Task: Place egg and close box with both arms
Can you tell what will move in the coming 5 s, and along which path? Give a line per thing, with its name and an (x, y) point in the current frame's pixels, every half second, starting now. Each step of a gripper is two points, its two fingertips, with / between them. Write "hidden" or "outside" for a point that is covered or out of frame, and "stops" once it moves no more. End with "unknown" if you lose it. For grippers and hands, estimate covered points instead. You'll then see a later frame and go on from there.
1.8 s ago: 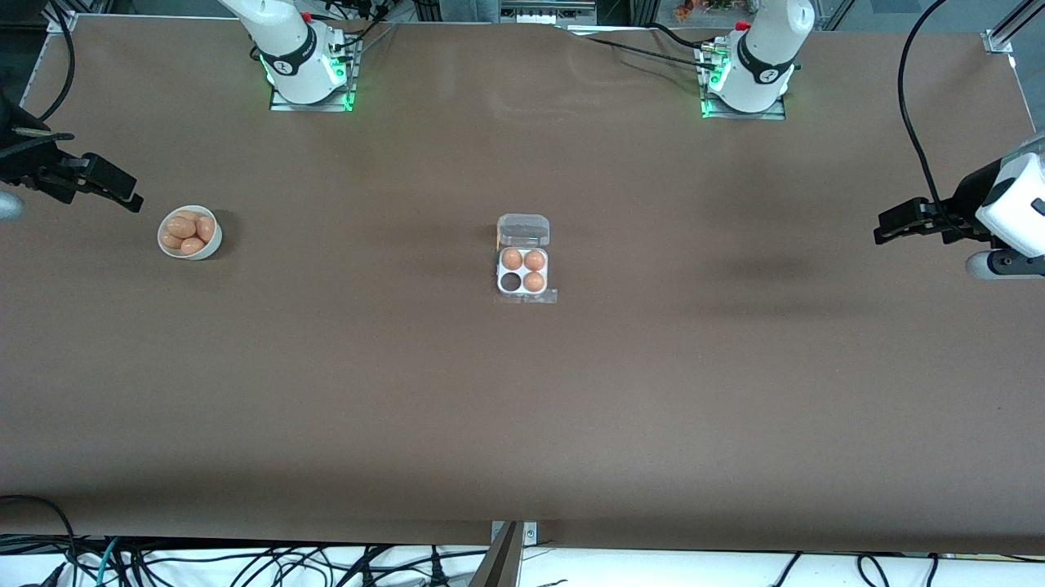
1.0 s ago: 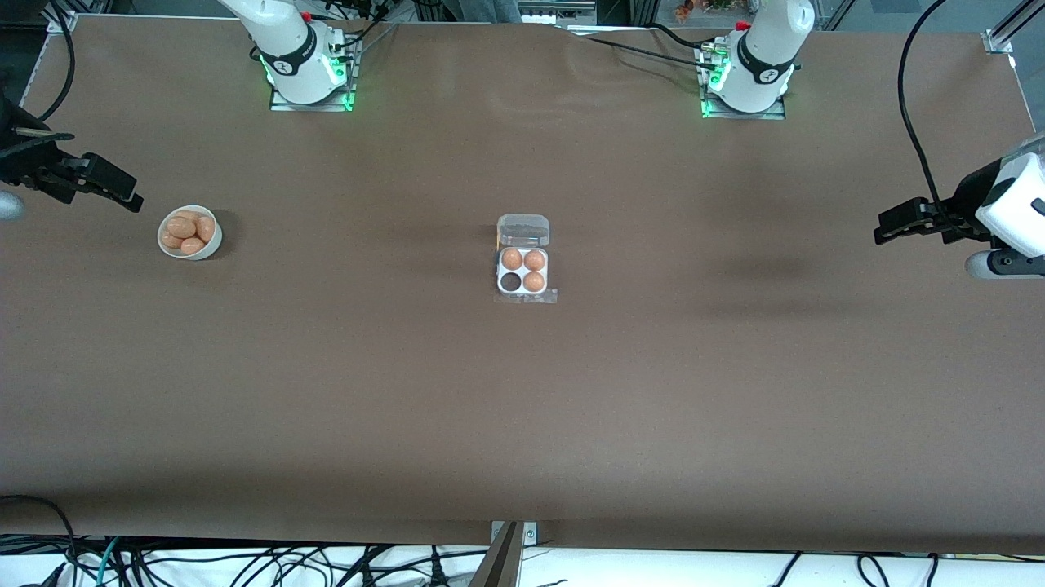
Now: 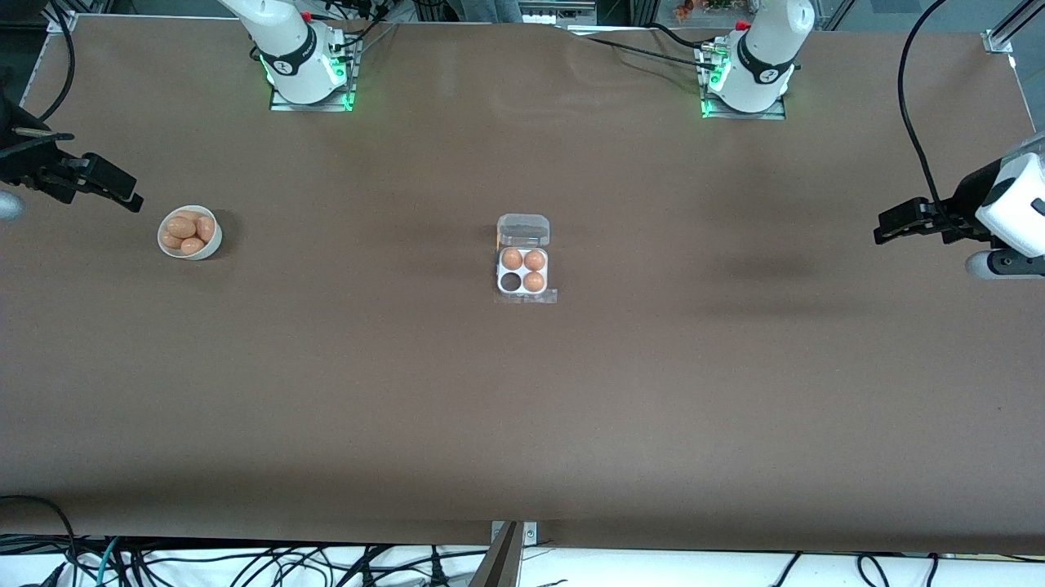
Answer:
robot's right gripper: (74, 198)/(136, 206) (80, 202)/(142, 210) (95, 232)/(156, 237) (109, 240)/(160, 242) (132, 228)/(180, 228) (146, 229)/(191, 227) (158, 229)/(200, 226) (167, 228)/(195, 225) (175, 227)/(197, 226) (174, 228)/(195, 226) (172, 239)/(195, 237)

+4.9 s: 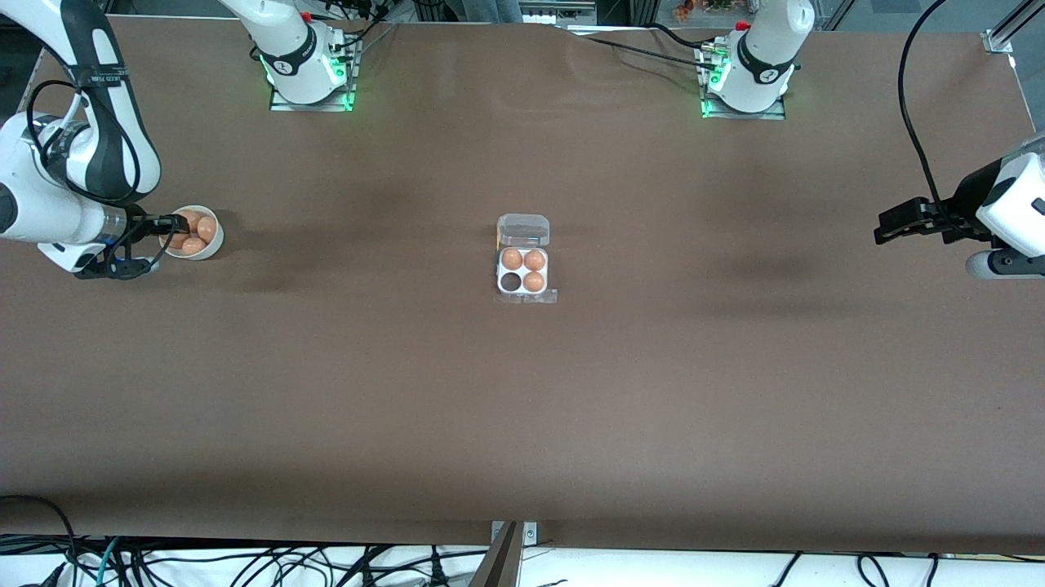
brown egg: (170, 232) (277, 260) (384, 288) (454, 290) (501, 288) (505, 285) stops
robot's left gripper: (879, 237)/(942, 236) (879, 237)/(942, 236) (879, 238)/(942, 236) (880, 238)/(943, 236) (880, 238)/(944, 236) (880, 238)/(943, 236) (879, 238)/(942, 236) (852, 235)/(915, 236) (726, 217)/(779, 216) (631, 181)/(644, 180) (577, 169)/(579, 169)
robot's right gripper: (163, 231)/(185, 229) (237, 268)/(261, 265) (368, 285)/(392, 287) (466, 281)/(488, 286) (494, 271)/(516, 277) (500, 266)/(522, 271) (496, 268)/(534, 277) (467, 295)/(510, 308) (388, 315)/(433, 331) (261, 316)/(311, 326) (128, 244)/(188, 250)

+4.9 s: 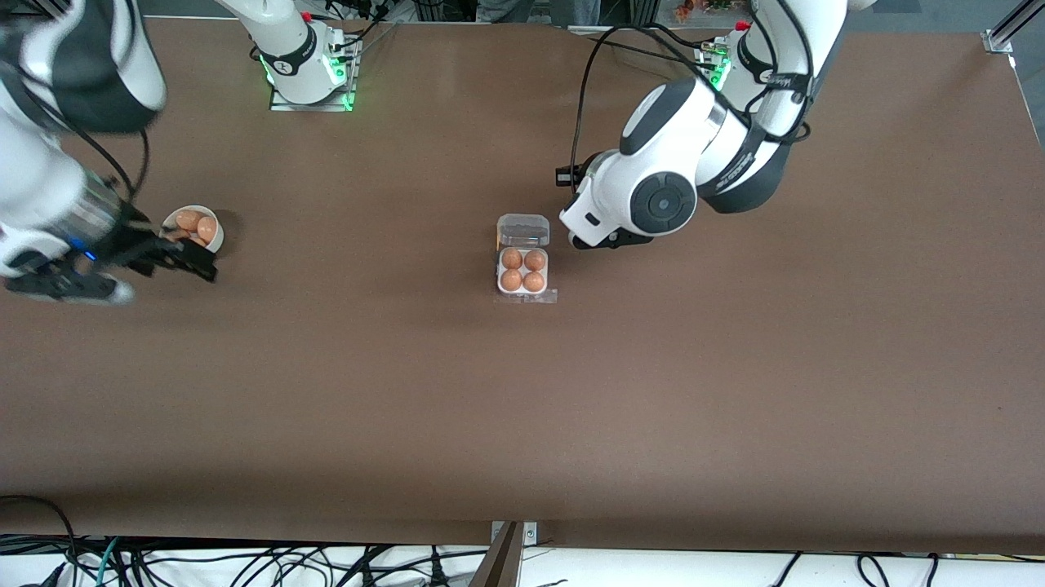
robot's left gripper: (581, 167)/(583, 167) (555, 180)/(557, 179) (539, 192)/(540, 192) (530, 209)/(531, 208) (540, 250)/(542, 249) (608, 315)/(637, 309) (752, 332)/(813, 328) (845, 311)/(913, 303) (900, 272)/(967, 263) (881, 260)/(943, 254) (892, 240)/(956, 234)
robot's right gripper: (156, 273)/(213, 278) (73, 187)/(139, 196) (50, 191)/(115, 201) (54, 202)/(120, 210) (62, 208)/(126, 216) stops

